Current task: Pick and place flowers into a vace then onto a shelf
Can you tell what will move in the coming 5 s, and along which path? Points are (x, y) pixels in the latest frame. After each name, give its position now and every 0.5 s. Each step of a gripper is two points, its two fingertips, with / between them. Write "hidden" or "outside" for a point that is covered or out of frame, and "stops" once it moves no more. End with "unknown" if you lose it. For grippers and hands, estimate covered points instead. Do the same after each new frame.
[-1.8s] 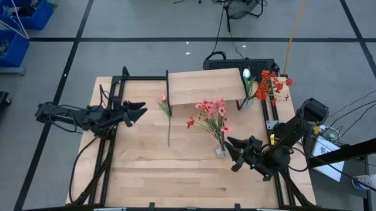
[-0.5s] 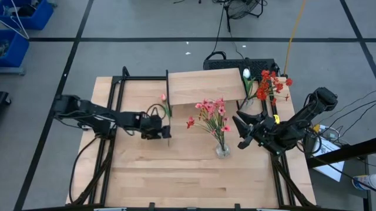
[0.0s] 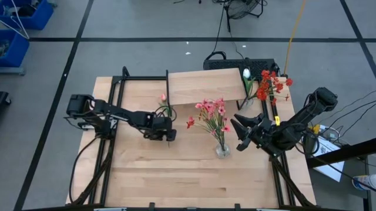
pink tulip: (166, 115) (164, 115) (157, 120) (164, 120) (173, 131) (173, 131) (173, 131) (174, 131) (174, 131) (168, 134) (163, 130)
robot's left gripper: (161, 141)/(171, 141) (165, 140)/(165, 140) (161, 143)/(161, 143) (153, 128)/(153, 128) (155, 126)/(155, 127) (166, 127)/(173, 129) (172, 132)/(180, 132) (172, 132)/(178, 133) (171, 133)/(173, 134) (168, 136)/(168, 136) (164, 132)/(164, 132)
robot's right gripper: (233, 119)/(235, 115) (232, 120)/(235, 116) (232, 119)/(234, 116) (229, 121)/(229, 118) (225, 120)/(224, 117) (219, 122)/(220, 119) (217, 128)/(218, 124) (215, 131)/(216, 127) (215, 131)/(216, 127) (215, 130)/(216, 126) (215, 132)/(215, 129)

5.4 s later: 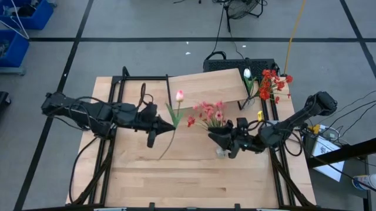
pink tulip: (173, 120) (178, 123) (180, 129) (183, 130) (184, 127) (189, 124) (212, 123) (231, 132) (232, 136) (229, 134) (227, 131)
robot's left gripper: (175, 127)/(175, 127) (179, 132)/(179, 132) (179, 140)/(179, 140) (181, 141)/(181, 141) (183, 136)/(183, 136) (183, 133)/(183, 136) (176, 127)/(177, 137) (168, 122)/(172, 132) (166, 122)/(172, 131) (167, 121)/(173, 130) (167, 119)/(173, 128)
robot's right gripper: (211, 133)/(210, 129) (192, 136)/(193, 129) (184, 133)/(185, 127) (183, 132)/(183, 127) (182, 132)/(182, 130) (185, 129)/(185, 129) (208, 129)/(208, 129) (229, 137)/(229, 137) (230, 142)/(230, 142) (228, 137)/(228, 137) (229, 133)/(229, 133)

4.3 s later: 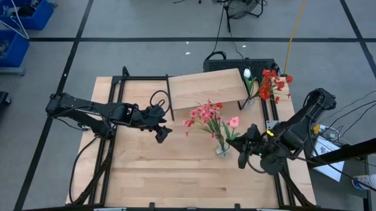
pink tulip: (229, 135) (228, 132) (227, 129) (225, 133) (222, 137) (223, 139) (224, 139) (223, 138) (221, 136) stops
clear glass vase: (222, 150) (222, 150) (222, 150) (225, 151) (228, 152) (227, 157) stops
bunch of pink flowers: (208, 121) (208, 121) (208, 121) (215, 122) (223, 123) (227, 124) (228, 125) stops
robot's left gripper: (167, 121)/(173, 130) (167, 120)/(173, 129) (167, 119)/(173, 127) (167, 118)/(173, 127) (167, 119)/(173, 127) (167, 119)/(173, 127) (167, 118)/(173, 127) (167, 115)/(173, 123) (168, 117)/(173, 126) (171, 126)/(175, 137) (187, 142)/(190, 151)
robot's right gripper: (227, 140)/(228, 140) (231, 134)/(231, 134) (227, 133)/(227, 133) (216, 146)/(216, 146) (219, 145)/(219, 145) (222, 144)/(222, 144) (224, 145)/(224, 145) (222, 149)/(224, 145) (223, 158)/(226, 152) (232, 173)/(234, 167) (232, 176)/(234, 171)

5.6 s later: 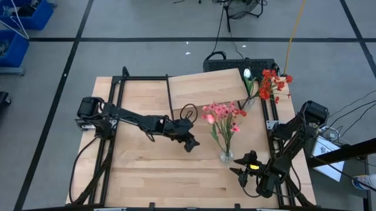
pink tulip: (216, 134) (216, 134) (215, 134) (215, 132) (211, 128) (207, 126) (209, 132) (217, 137) (222, 138) (226, 138) (227, 139)
clear glass vase: (227, 156) (226, 155) (226, 155) (226, 155) (224, 155) (220, 155) (219, 158) (218, 159) (216, 159) (215, 158) (213, 157)
bunch of pink flowers: (225, 123) (224, 122) (226, 121) (228, 121) (220, 115) (214, 115) (215, 120) (246, 147) (247, 146) (249, 146) (248, 141)
robot's left gripper: (194, 138)/(199, 145) (196, 132)/(201, 138) (199, 139)/(204, 144) (205, 138)/(210, 142) (204, 138)/(209, 141) (204, 137)/(210, 140) (212, 149)/(217, 152) (216, 152)/(221, 155) (216, 154)/(220, 155) (218, 151)/(221, 152) (220, 148)/(222, 149)
robot's right gripper: (230, 168)/(233, 161) (229, 166)/(233, 158) (226, 160)/(230, 152) (224, 159)/(228, 151) (221, 156)/(225, 149) (219, 155)/(220, 151) (218, 159)/(220, 151) (214, 159)/(216, 150) (210, 159)/(213, 151) (209, 160)/(213, 148) (208, 159)/(212, 148)

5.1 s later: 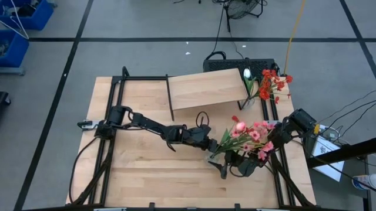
pink tulip: (227, 139) (227, 138) (226, 137) (221, 133) (214, 127) (221, 115) (233, 97) (214, 72) (192, 56) (188, 51) (179, 54)
clear glass vase: (212, 156) (211, 155) (211, 154) (211, 153) (211, 151) (213, 138) (215, 119) (198, 95) (187, 80) (184, 77) (181, 81)
bunch of pink flowers: (247, 139) (246, 138) (245, 136) (239, 131) (234, 122) (242, 111) (254, 96) (229, 62) (207, 47) (205, 45) (200, 46)
robot's left gripper: (220, 148)/(222, 149) (203, 139)/(205, 142) (202, 149)/(205, 152) (206, 149)/(209, 151) (205, 150)/(206, 152) (195, 138)/(196, 140) (181, 127)/(182, 129) (175, 134)/(176, 136) stops
robot's right gripper: (208, 159)/(212, 148) (208, 159)/(212, 148) (207, 157)/(210, 146) (204, 156)/(208, 145) (204, 154)/(207, 145) (206, 146)/(209, 136) (206, 122)/(211, 111) (190, 95)/(197, 86) (179, 83)/(185, 75) (175, 78)/(181, 71) (173, 83)/(178, 76)

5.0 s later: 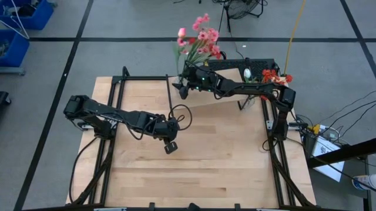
pink tulip: (179, 54) (178, 54) (178, 55) (179, 56) (178, 56) (183, 57) (187, 58) (189, 59) (192, 60) (205, 70) (203, 76)
clear glass vase: (181, 81) (180, 83) (180, 85) (180, 86) (181, 87) (184, 89) (186, 91) (186, 91) (186, 90) (186, 89) (182, 89)
bunch of pink flowers: (200, 46) (200, 45) (201, 47) (203, 48) (203, 49) (209, 53) (212, 56) (213, 60) (214, 63) (225, 72) (223, 73)
robot's right gripper: (173, 83)/(178, 76) (172, 84)/(179, 75) (172, 88)/(179, 78) (172, 87)/(180, 78) (171, 85)/(180, 76) (170, 88)/(179, 78) (180, 91)/(190, 81) (179, 87)/(190, 79) (179, 91)/(189, 80) (184, 92)/(196, 82) (180, 92)/(191, 81)

